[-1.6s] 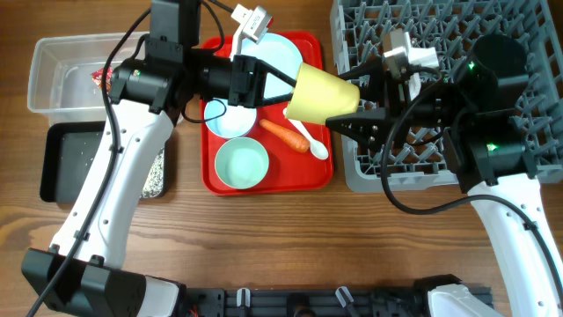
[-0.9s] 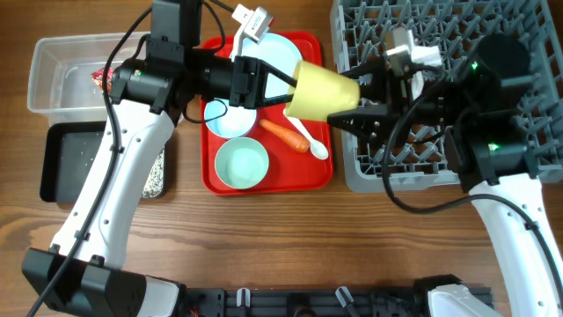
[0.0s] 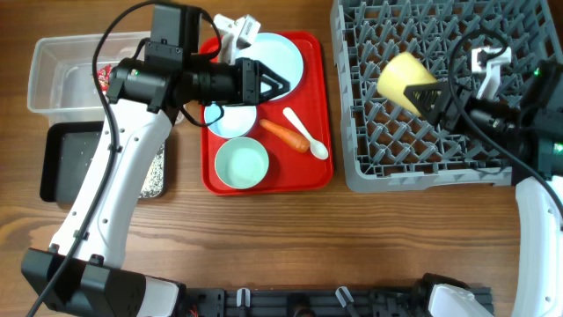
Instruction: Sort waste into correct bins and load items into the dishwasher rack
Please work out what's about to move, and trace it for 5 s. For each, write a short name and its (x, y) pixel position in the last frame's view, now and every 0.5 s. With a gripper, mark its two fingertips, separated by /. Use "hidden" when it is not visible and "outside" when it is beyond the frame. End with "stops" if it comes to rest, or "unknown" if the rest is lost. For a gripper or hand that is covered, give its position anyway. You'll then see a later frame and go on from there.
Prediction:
yellow cup: (407, 82) (424, 111) (436, 136) (423, 140) (406, 153) (407, 158) stops
green bowl: (242, 163) (242, 163) (242, 163) (242, 163) (242, 163) (242, 163) (242, 163) (242, 162) (242, 159) (243, 155) (274, 126)
robot's left gripper: (277, 88)/(286, 87) (246, 90)/(260, 89) (244, 91)/(257, 89) (242, 92)/(257, 91) (235, 93)/(262, 90) (229, 102)/(263, 97) (201, 143)/(235, 136) (158, 122)/(189, 102) (154, 119)/(186, 97) (130, 119)/(159, 93) (127, 121)/(161, 91)
robot's right gripper: (402, 96)/(418, 104) (454, 129)/(486, 143) (414, 143)/(446, 151) (412, 143)/(443, 149) (400, 142)/(444, 149) (399, 109)/(450, 116) (353, 97)/(403, 96) (264, 133)/(299, 130) (252, 170)/(270, 168) (266, 158)/(273, 158) (276, 155)/(277, 155)

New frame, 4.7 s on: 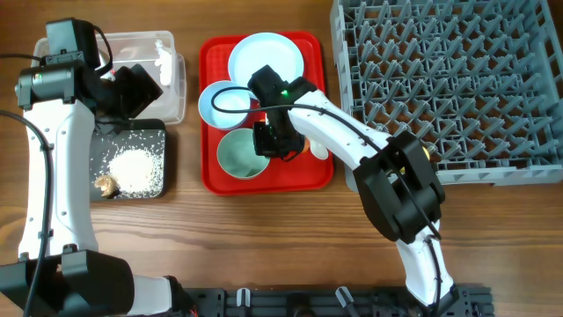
green bowl: (243, 154) (294, 107) (346, 60) (398, 12) (394, 23) (393, 24) (391, 27) (380, 41) (372, 48) (369, 47) (366, 47)
robot's right gripper: (270, 158)/(270, 158) (301, 125)/(301, 125) outside outside outside (401, 10)/(401, 10) (404, 9)/(404, 9) (360, 28)/(387, 6) (336, 28)/(365, 4) (294, 58)/(335, 32) (231, 90)/(266, 89)

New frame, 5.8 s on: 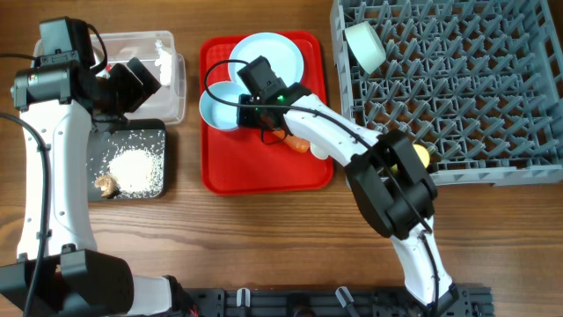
light blue bowl: (225, 106) (237, 99) (303, 48) (457, 18) (464, 4) (439, 22) (433, 26) hidden hidden hidden (406, 54)
robot's right gripper: (241, 118)/(252, 120) (255, 114)/(255, 114) (363, 34)/(363, 34) (479, 20)/(479, 20) outside outside (444, 1)/(444, 1) (405, 20)/outside outside (334, 18)/(385, 23) (274, 64)/(317, 71)

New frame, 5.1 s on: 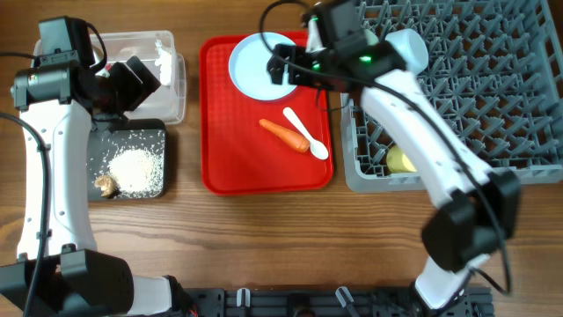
light blue plate: (266, 66) (266, 66) (260, 75) (258, 82) (261, 83) (279, 65) (329, 20) hidden hidden hidden hidden
robot's right gripper: (266, 74)/(308, 80) (275, 89)/(306, 100) (282, 88)/(296, 93) (295, 88)/(296, 88) (292, 90)/(302, 93) (297, 88)/(297, 88) outside outside (538, 0)/(539, 0) (503, 1)/(503, 1) outside

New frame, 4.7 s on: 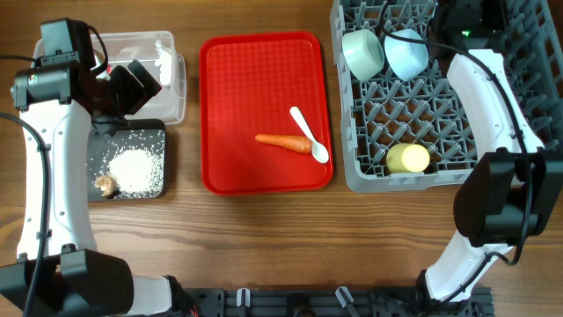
robot's left gripper: (123, 121)/(157, 89) (122, 118)/(157, 85) (122, 115)/(156, 83) (122, 114)/(156, 82) (129, 116)/(165, 88) (221, 123)/(261, 110) (266, 154)/(293, 135) (268, 155)/(284, 140) (262, 148)/(273, 140) (242, 139)/(252, 132) (270, 140)/(305, 121)
robot's right gripper: outside outside (467, 22)/(518, 4) outside (344, 61)/(397, 48) (417, 52)/(466, 70) (421, 60)/(469, 80) (423, 61)/(472, 82) (426, 61)/(476, 82) stops

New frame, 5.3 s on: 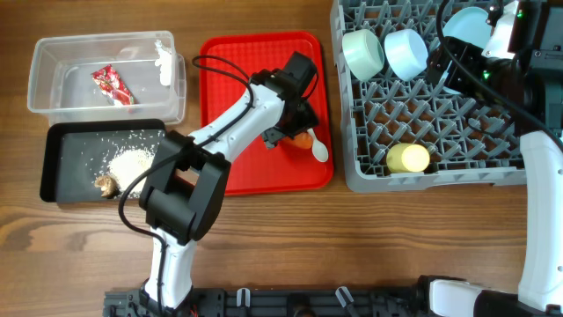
orange carrot: (287, 135) (288, 141) (279, 143) (232, 125) (168, 122) (128, 151) (105, 169) (109, 168) stops
robot's left gripper: (278, 140)/(307, 126) (279, 143)/(294, 135) (278, 140)/(282, 137) (227, 123)/(231, 120) (129, 118)/(132, 113) (82, 158)/(84, 152) (95, 172)/(99, 159) (98, 175)/(103, 160) (103, 135)/(123, 107) (124, 117)/(156, 84) (132, 120)/(166, 89)
robot's right gripper: (427, 66)/(477, 86) (427, 67)/(477, 86) (426, 68)/(478, 86) (427, 63)/(478, 81) (427, 62)/(478, 80) (427, 63)/(478, 81) (426, 68)/(478, 85) (426, 69)/(479, 84) (409, 67)/(460, 79) (305, 110)/(343, 102) (294, 141)/(320, 133)

